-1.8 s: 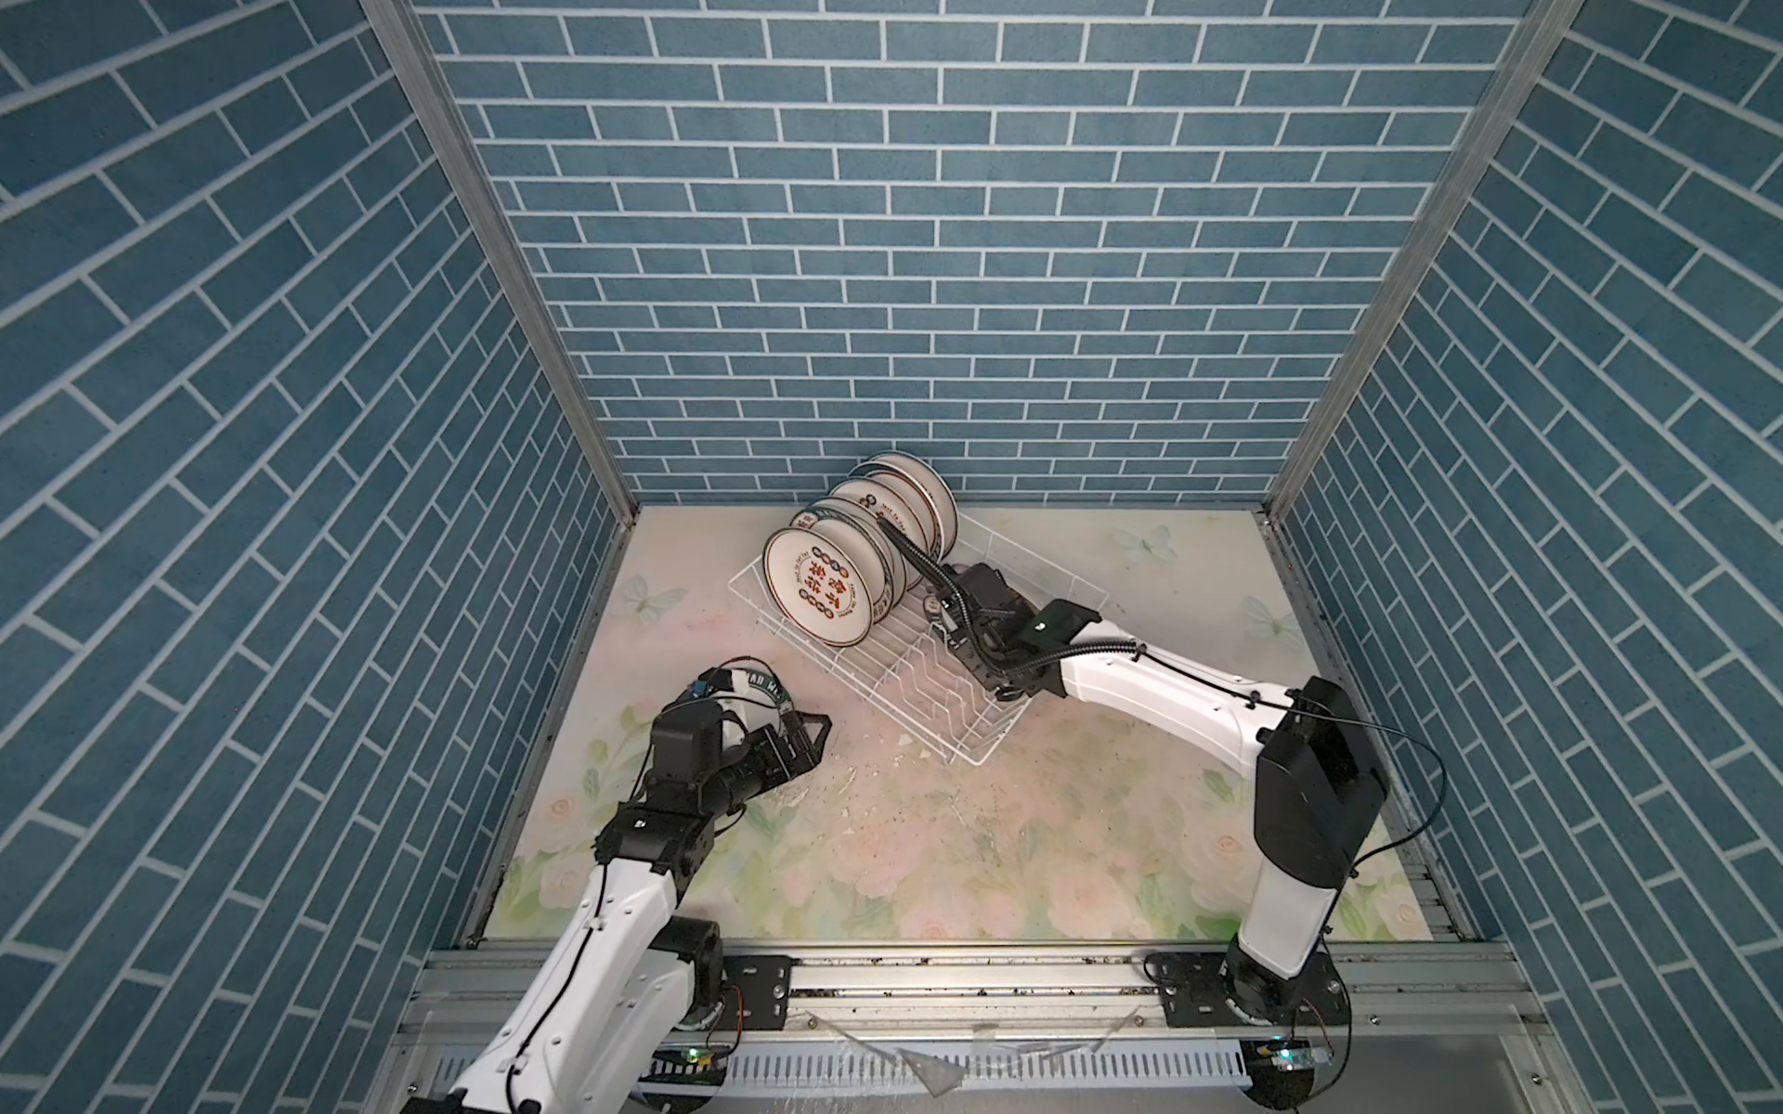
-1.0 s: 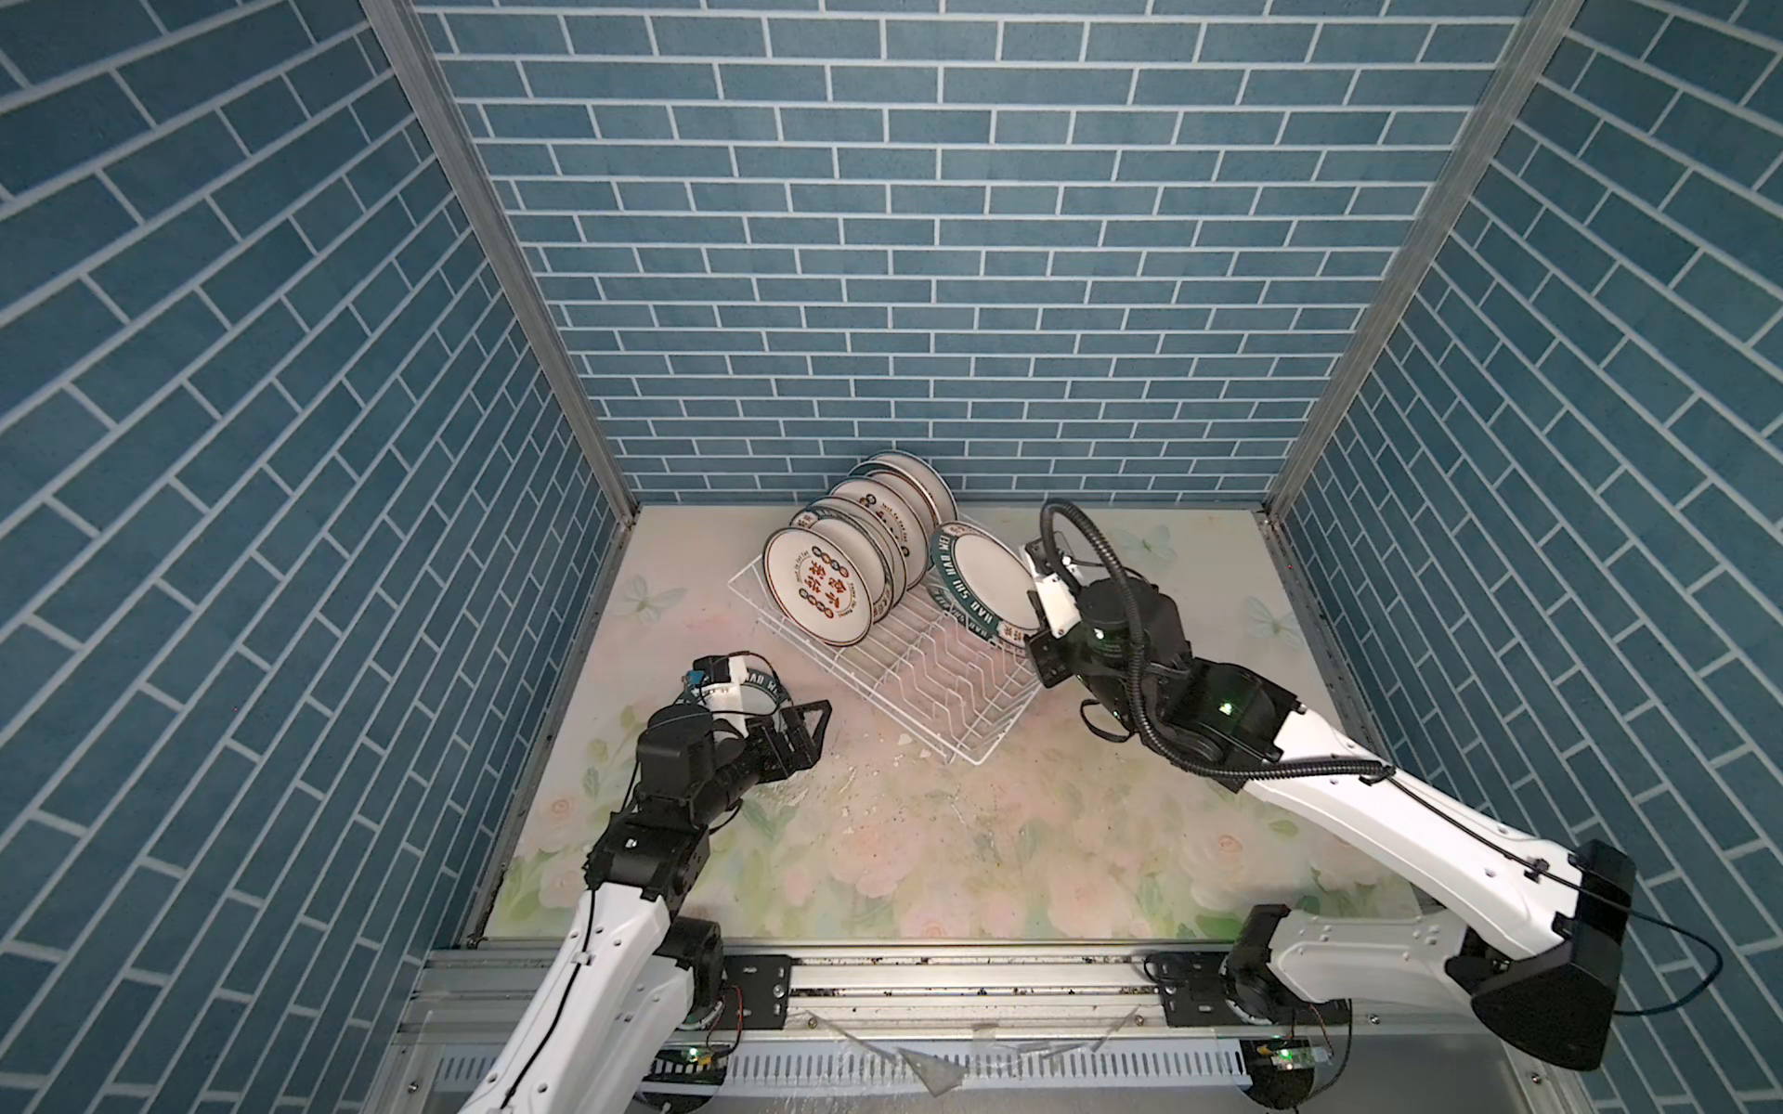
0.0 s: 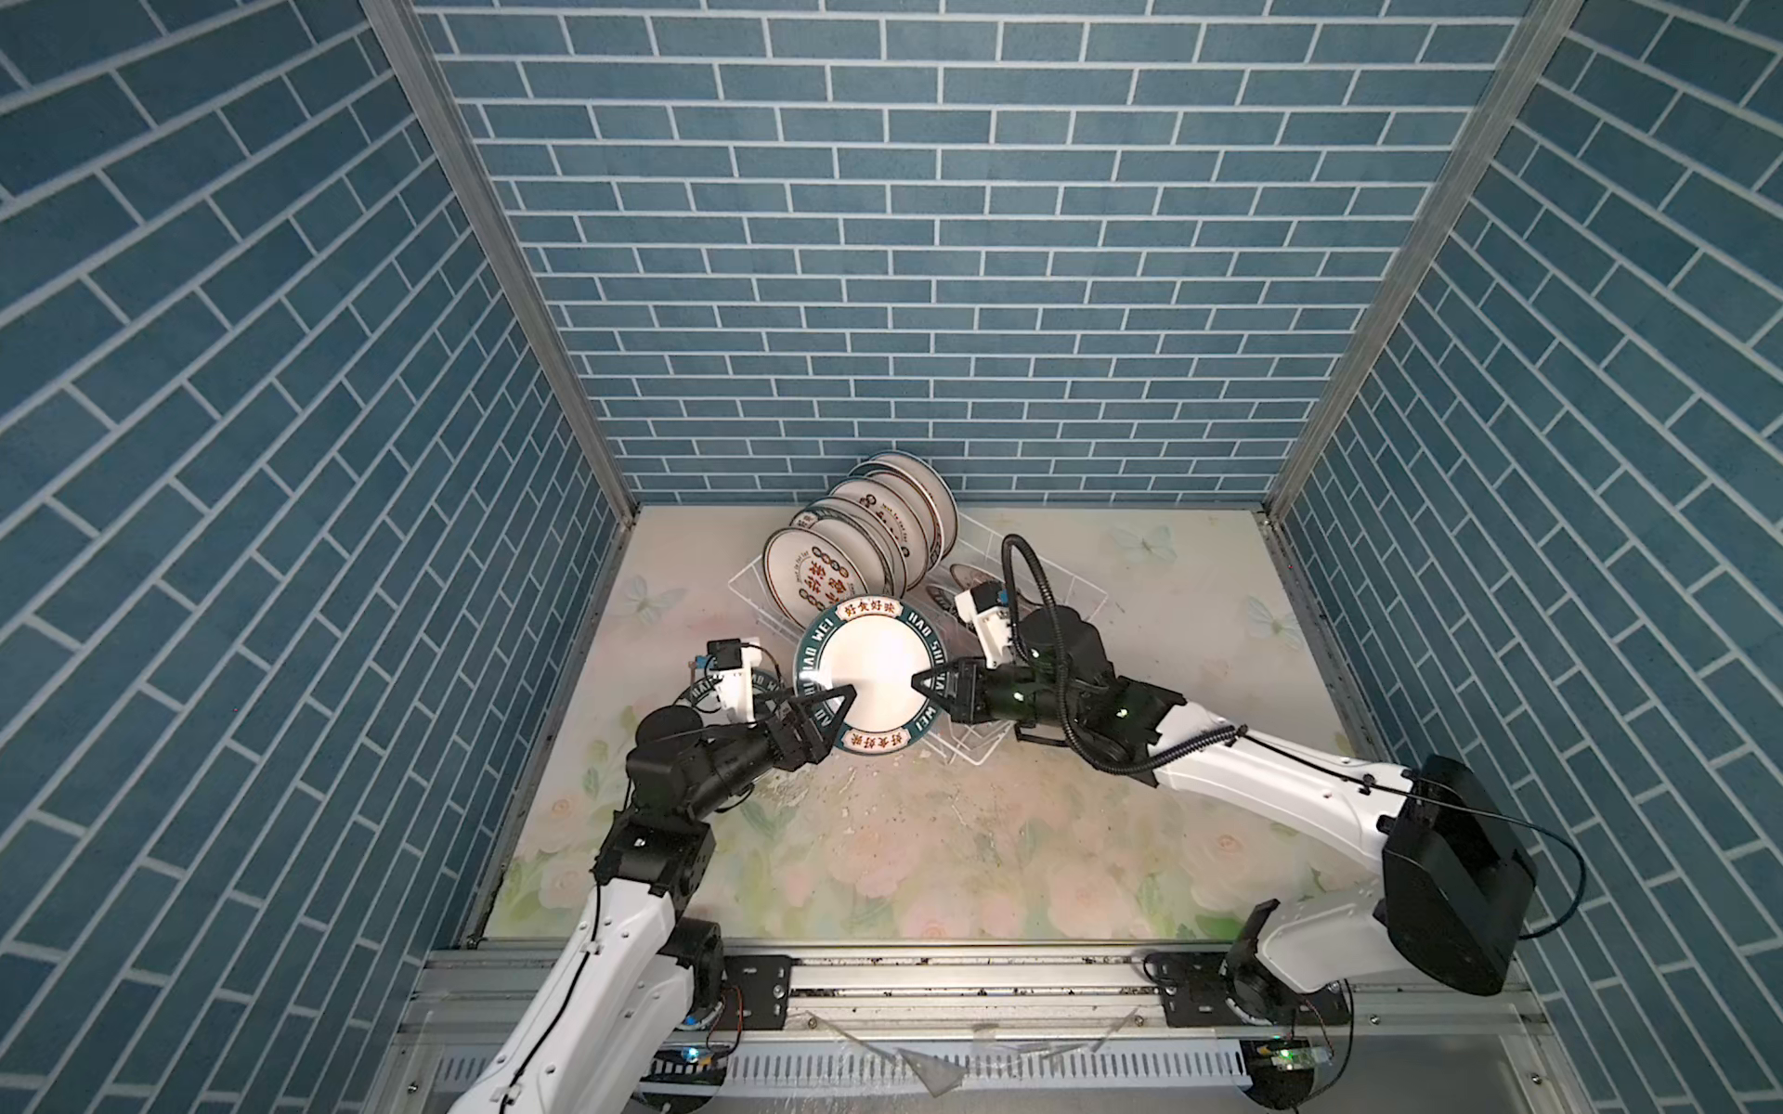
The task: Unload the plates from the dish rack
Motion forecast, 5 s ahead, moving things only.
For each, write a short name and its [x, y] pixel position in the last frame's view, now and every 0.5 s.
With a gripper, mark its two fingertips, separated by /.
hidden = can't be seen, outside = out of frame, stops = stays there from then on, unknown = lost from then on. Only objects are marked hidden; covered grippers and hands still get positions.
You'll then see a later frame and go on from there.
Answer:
green-rimmed white plate: [872, 674] [852, 678] [847, 681] [811, 679] [741, 701] [724, 717] [720, 730] stops
robot's left gripper: [814, 689]/[853, 691] [821, 695]/[840, 695] [827, 701]/[832, 701] [795, 704]/[800, 703] [709, 720]/[716, 716] [695, 752]/[700, 747] [705, 747]/[711, 740] [697, 770]/[722, 738] [693, 776]/[727, 734] stops
robot's right gripper: [915, 679]/[918, 679] [892, 685]/[894, 685] [885, 681]/[897, 683] [902, 664]/[927, 662] [965, 649]/[1001, 635] [1003, 638]/[1042, 623] [1008, 643]/[1048, 628] stops

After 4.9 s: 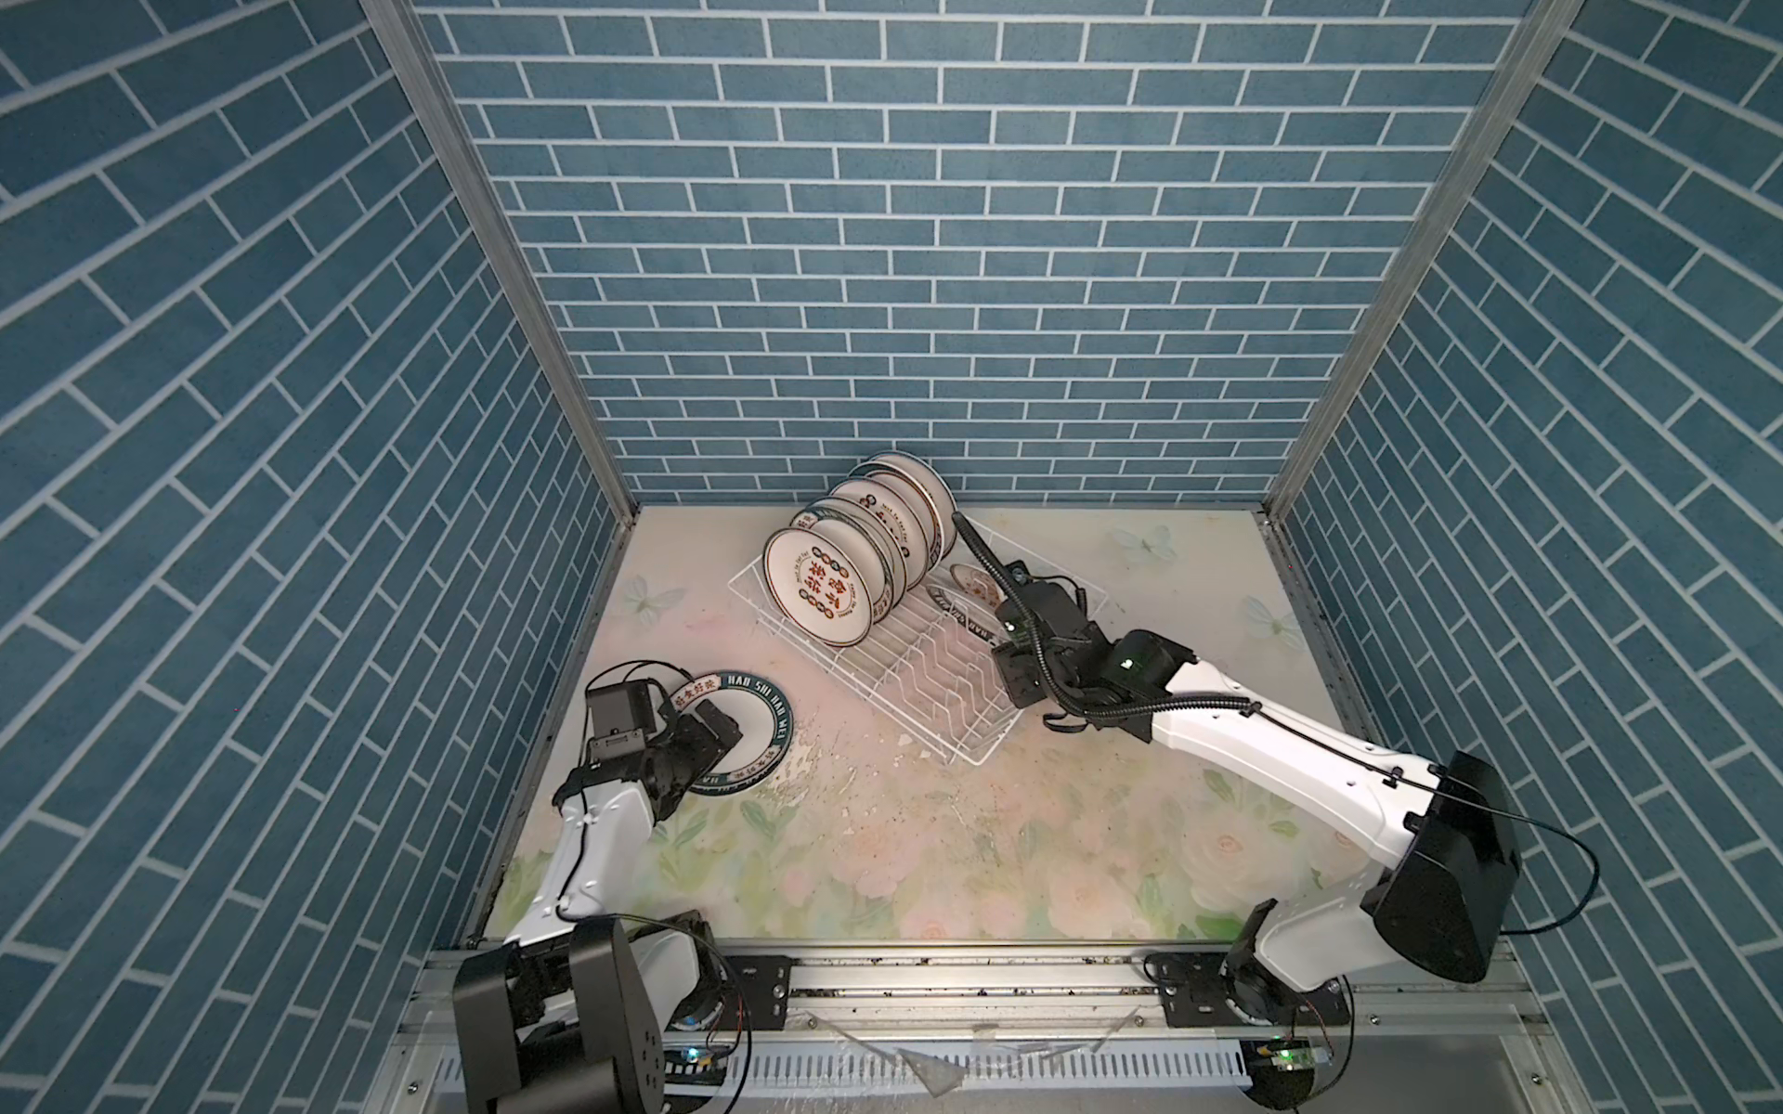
green-rimmed white plate: [975, 615] [975, 615] [975, 615] [975, 615] [975, 615] [974, 614] [966, 608] [964, 609] [956, 590] [915, 602] [875, 628]
robot's left gripper: [687, 777]/[734, 725] [678, 787]/[731, 735] [666, 799]/[722, 746] [691, 774]/[746, 726] [745, 752]/[804, 722] [740, 747]/[800, 719] [738, 742]/[798, 714] [741, 741]/[801, 713] [735, 730]/[795, 704] [749, 709]/[805, 688] [766, 701]/[816, 682]
robot's right gripper: [1006, 656]/[1044, 639] [1002, 660]/[1039, 642] [1002, 662]/[1040, 645] [1002, 660]/[1038, 642] [971, 633]/[1003, 615] [979, 621]/[994, 611] [989, 609]/[992, 606] [992, 614]/[995, 611] [983, 586]/[986, 583] [959, 613]/[963, 612] [903, 646]/[906, 645]

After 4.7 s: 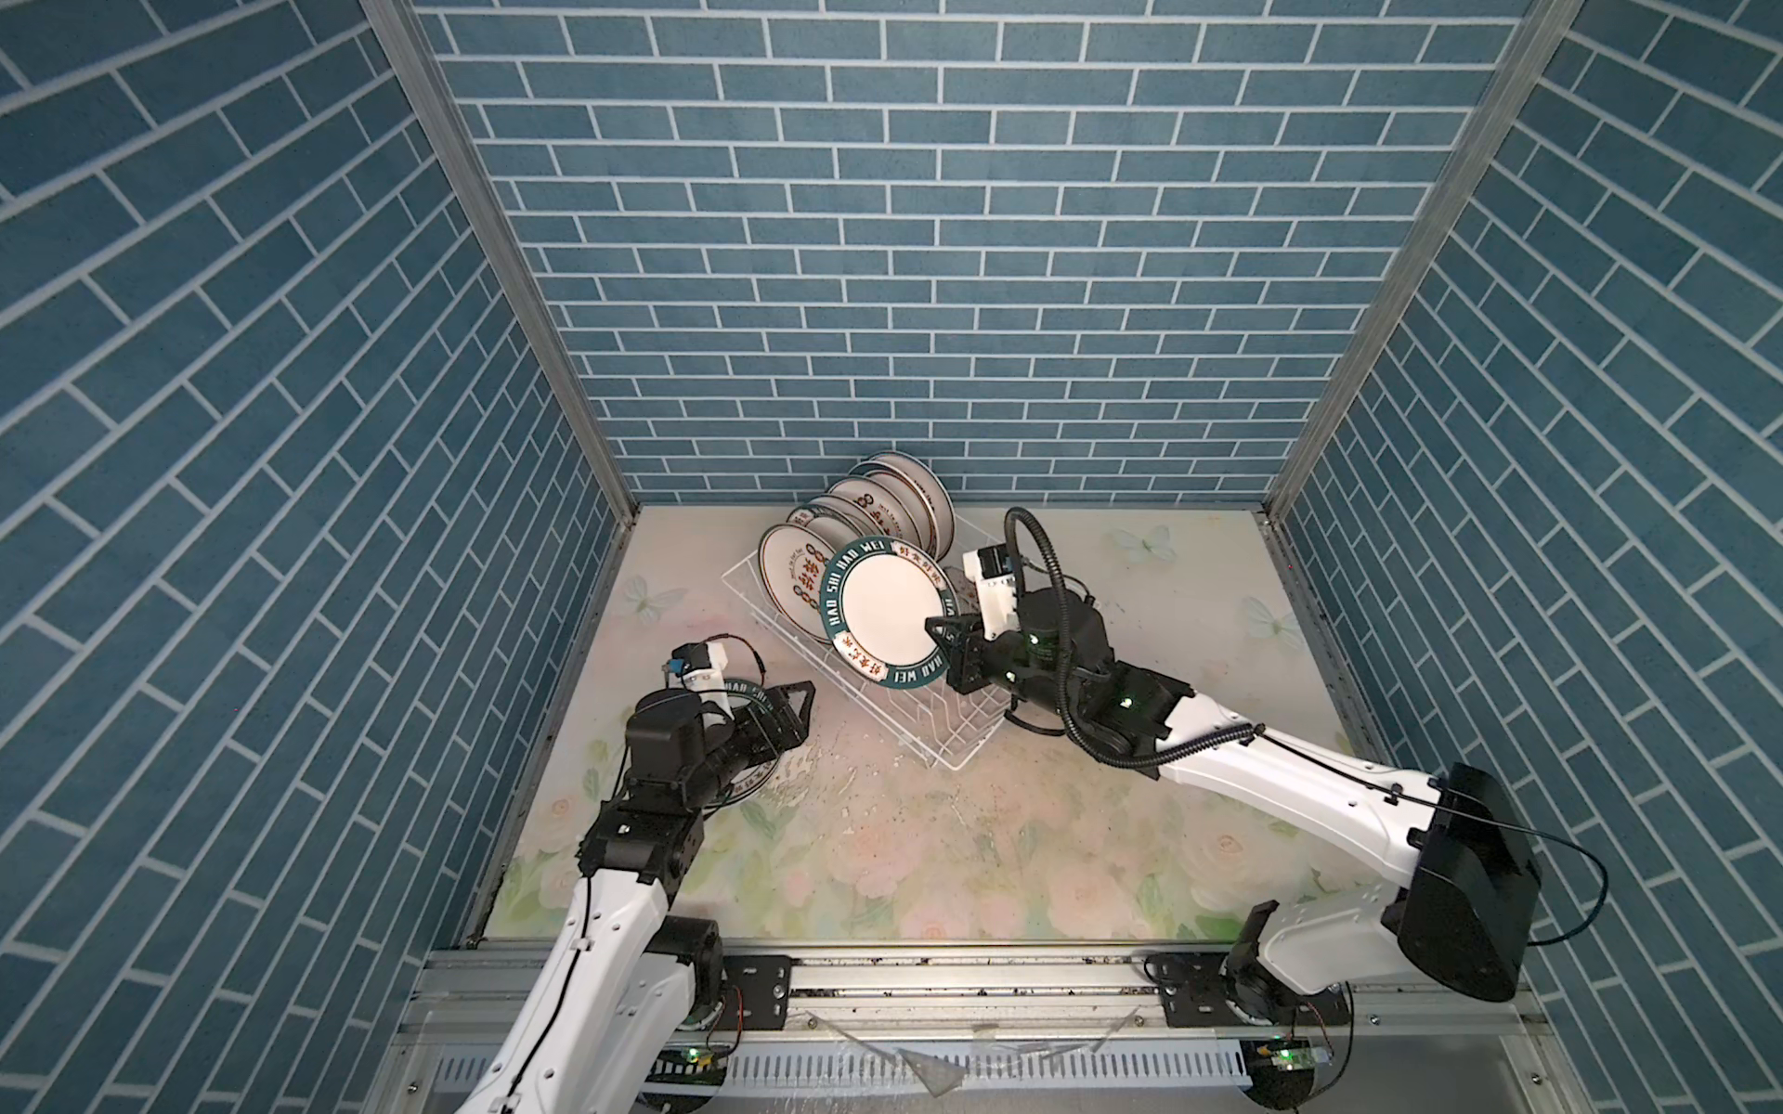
green-rimmed white plate: [891, 613] [864, 639] [839, 660] [833, 662] [811, 668] [759, 682] [729, 713] [712, 738] stops
robot's left gripper: [759, 708]/[812, 687] [769, 702]/[817, 684] [792, 687]/[817, 678] [797, 685]/[804, 682] [774, 696]/[776, 694] [725, 710]/[727, 708] [695, 741]/[697, 738] [683, 763]/[685, 759] [673, 791]/[698, 751] [677, 801]/[713, 740] [678, 771]/[715, 718]
robot's right gripper: [929, 623]/[932, 622] [893, 653]/[896, 653] [874, 667]/[876, 667] [870, 669]/[876, 671] [877, 686]/[897, 689] [948, 664]/[983, 657] [999, 664]/[1037, 652] [1024, 651]/[1064, 641] [1029, 651]/[1069, 641] [1027, 659]/[1066, 648] [1015, 639]/[1052, 627]

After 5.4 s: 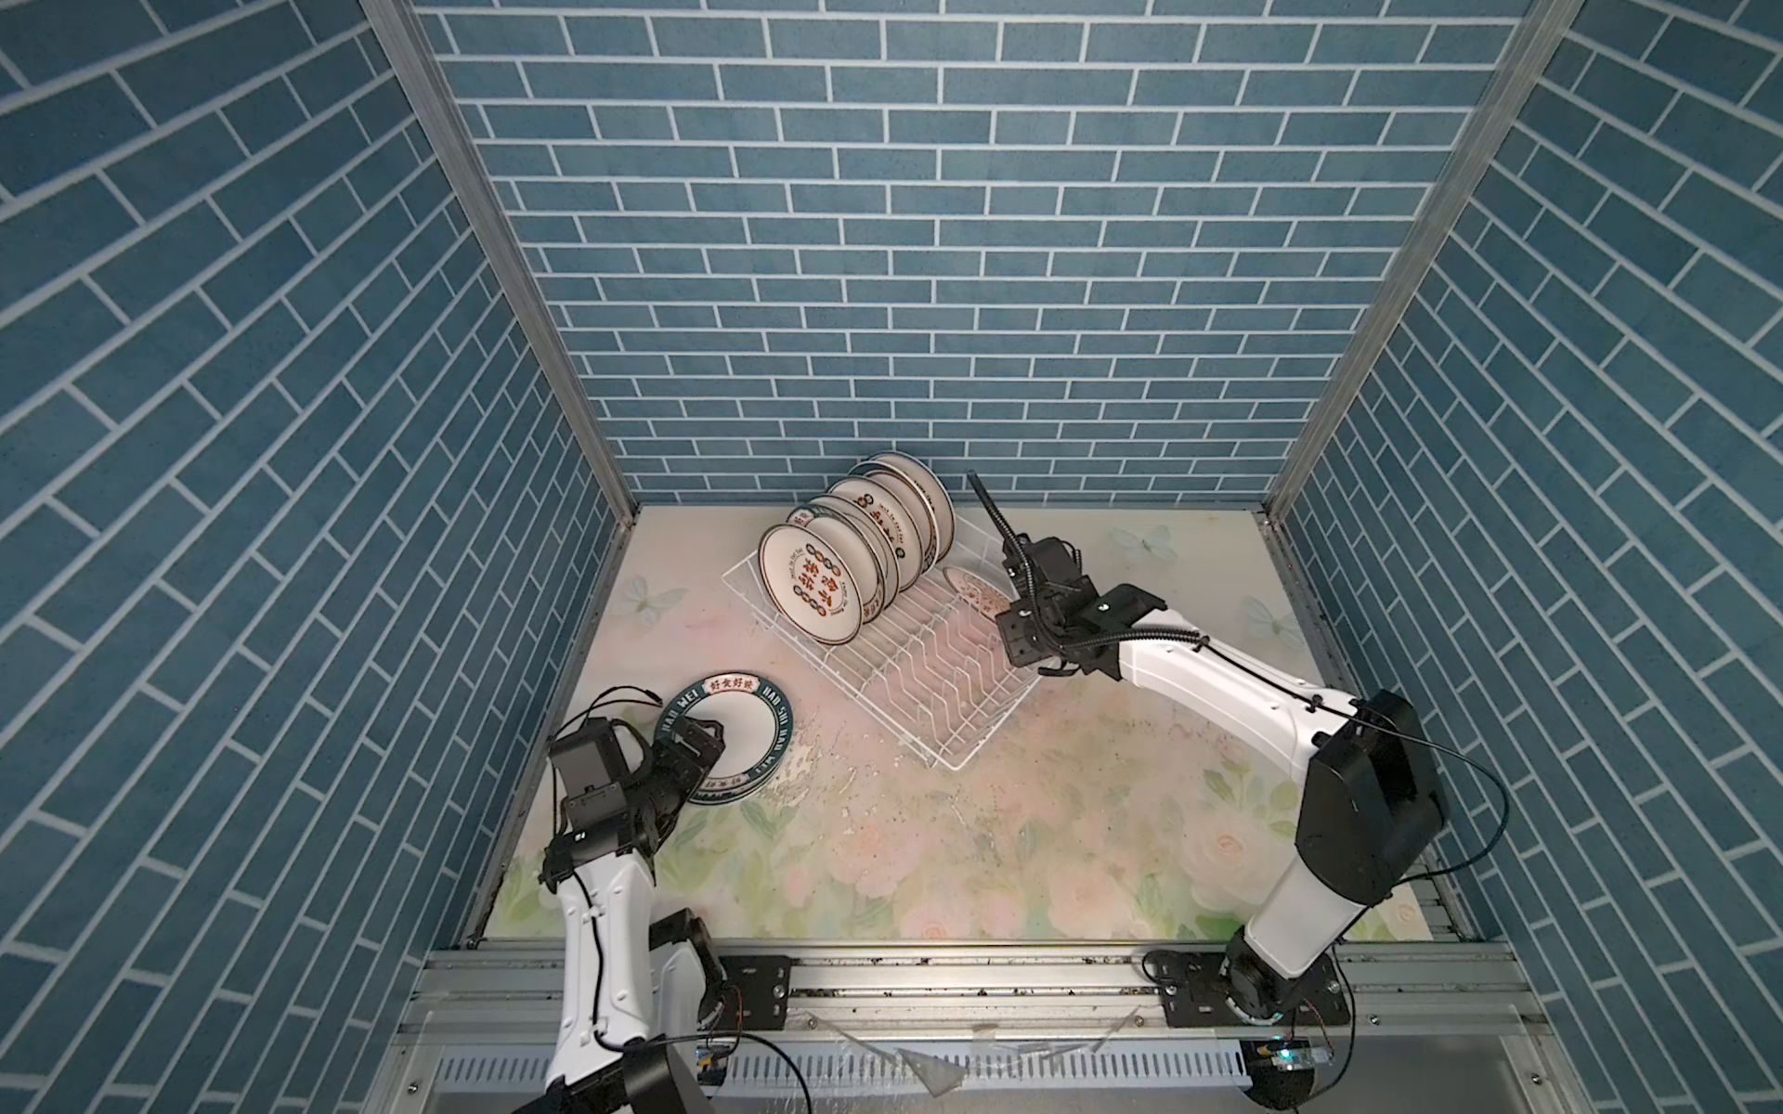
orange sunburst plate: [989, 599] [989, 599] [989, 599] [990, 587] [993, 560] [973, 556] [918, 596] [863, 635] [846, 646] [822, 652] [794, 660]
robot's left gripper: [684, 782]/[719, 726] [674, 807]/[712, 746] [669, 790]/[708, 732] [716, 758]/[762, 714] [745, 718]/[803, 694] [780, 681]/[829, 668] [794, 672]/[837, 662] [801, 663]/[833, 656] [807, 666]/[817, 663] [804, 669]/[807, 668] [758, 682]/[761, 680]
robot's right gripper: [1009, 631]/[1045, 618] [1010, 635]/[1045, 622] [999, 608]/[1024, 597] [1012, 602]/[1016, 600] [1037, 559]/[1041, 557] [986, 588]/[989, 587] [915, 626]/[917, 626] [891, 651]/[893, 652] [878, 665]/[880, 665] [864, 667]/[872, 670] [869, 661]/[887, 664]

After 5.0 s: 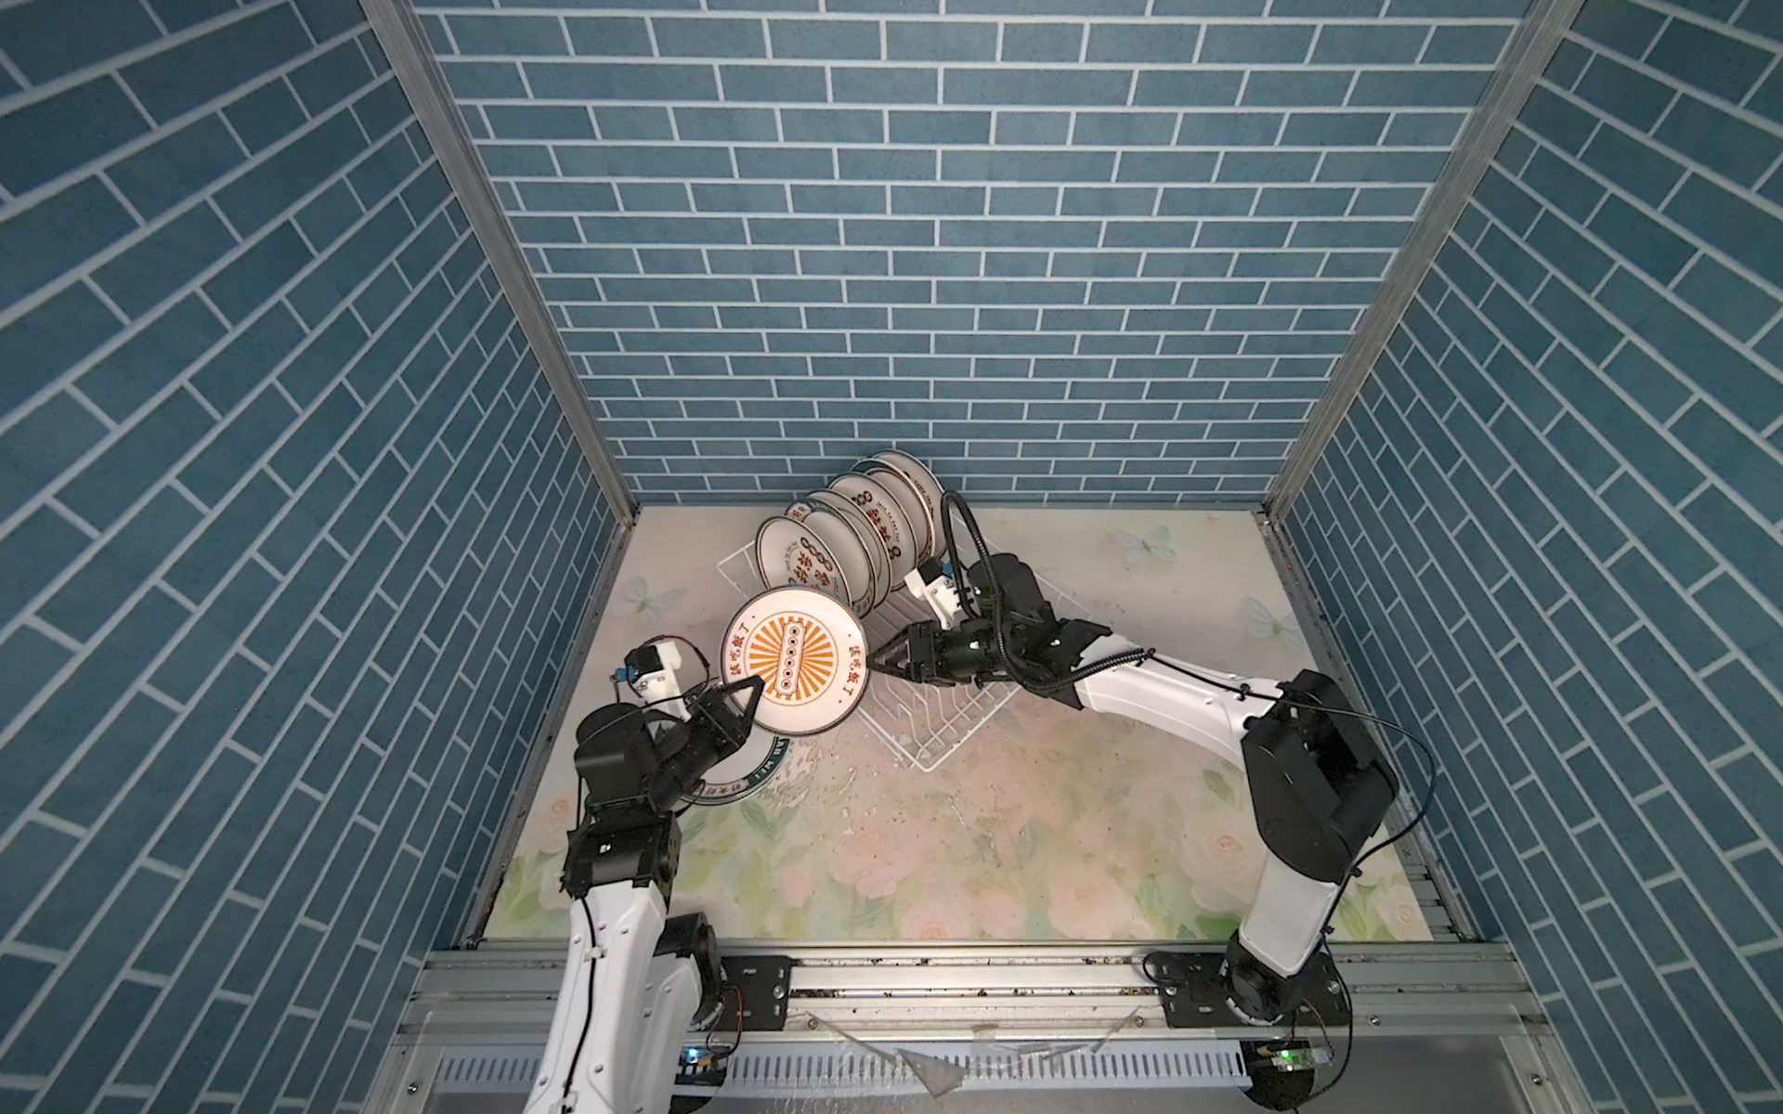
white wire dish rack: [905, 627] [905, 627] [905, 627] [905, 627] [905, 627] [905, 627] [905, 627] [905, 627] [905, 627] [919, 632] [943, 643]
orange sunburst plate: [794, 660] [724, 689] [712, 728] [708, 734] [710, 740] [716, 739] stops
white plate with red characters: [802, 576] [802, 576] [802, 576] [802, 576] [802, 576] [802, 576] [802, 576] [802, 576] [802, 576] [814, 585] [837, 599]
robot's left gripper: [758, 682]/[761, 680] [693, 727]/[694, 724] [685, 754]/[687, 750] [680, 760]/[684, 754] [675, 780]/[691, 749] [680, 782]/[708, 738] [668, 795]/[708, 736] [664, 797]/[708, 738] [666, 800]/[711, 741] [670, 796]/[714, 739] [678, 791]/[725, 736]
robot's right gripper: [869, 661]/[887, 664] [930, 633]/[951, 634] [957, 632]/[981, 632] [959, 636]/[982, 635] [958, 645]/[982, 644] [959, 656]/[983, 654] [959, 661]/[984, 659] [954, 648]/[978, 644] [976, 666]/[1004, 662] [997, 667]/[1026, 662] [1060, 671]/[1091, 669]

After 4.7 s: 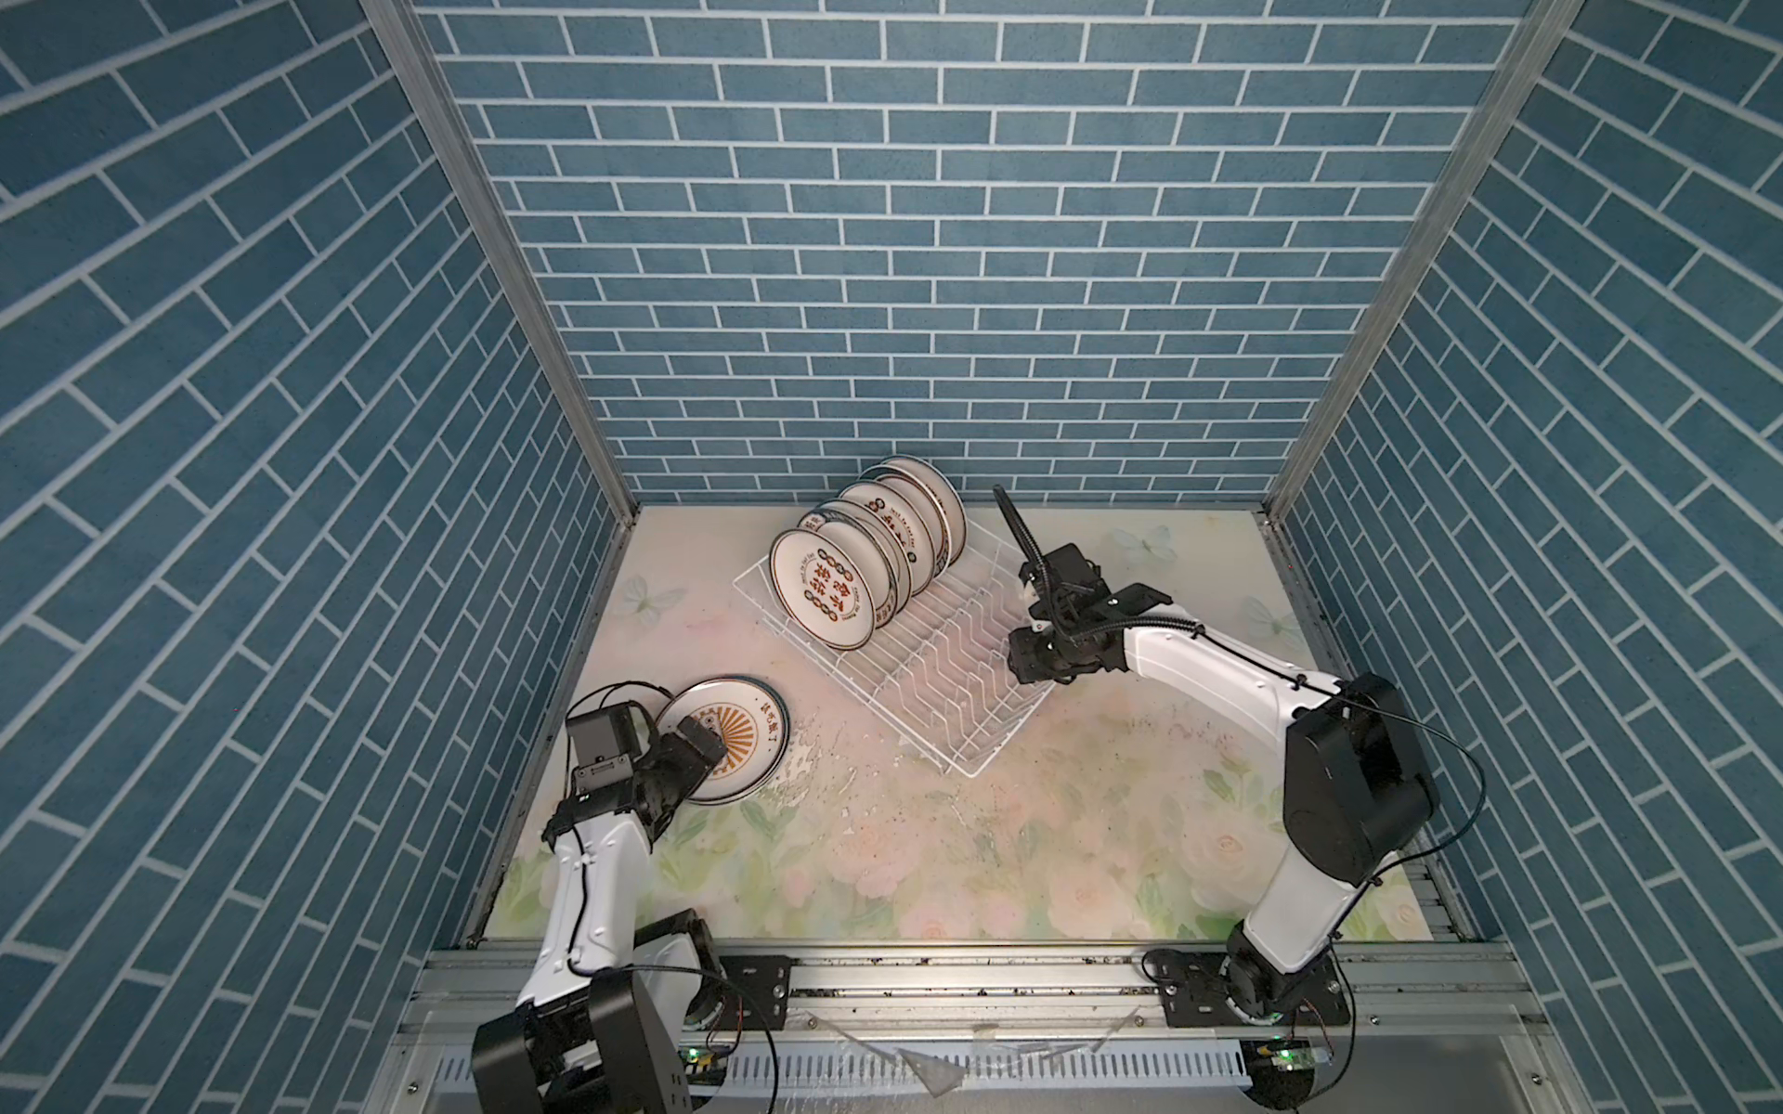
white wire dish rack: [928, 635] [952, 648] [977, 661] stops
green-rimmed white plate: [724, 738] [727, 735] [731, 732] [733, 730] [747, 721] [763, 719] stops
orange sunburst plate: [722, 738] [726, 734] [730, 729] [733, 727] [747, 719] stops
white plate with red characters: [822, 590] [847, 605] [873, 620] [889, 629] [889, 629] [889, 629] [889, 629] [889, 629] [886, 616] [880, 583] [873, 550]
robot's left gripper: [673, 794]/[718, 738] [680, 786]/[727, 732] [682, 779]/[728, 726] [679, 770]/[726, 718] [683, 749]/[730, 700] [696, 737]/[744, 691] [674, 750]/[726, 701] [673, 753]/[727, 704] [681, 751]/[734, 704] [691, 740]/[743, 695] [721, 663]/[759, 631]
robot's right gripper: [1015, 668]/[1044, 663] [1086, 678]/[1117, 677] [1084, 650]/[1115, 651] [1007, 635]/[1035, 627] [949, 612]/[975, 600] [933, 622]/[958, 609] [908, 621]/[930, 610] [911, 618]/[918, 613] [918, 615]/[921, 613] [922, 582]/[926, 579] [916, 551]/[920, 550]

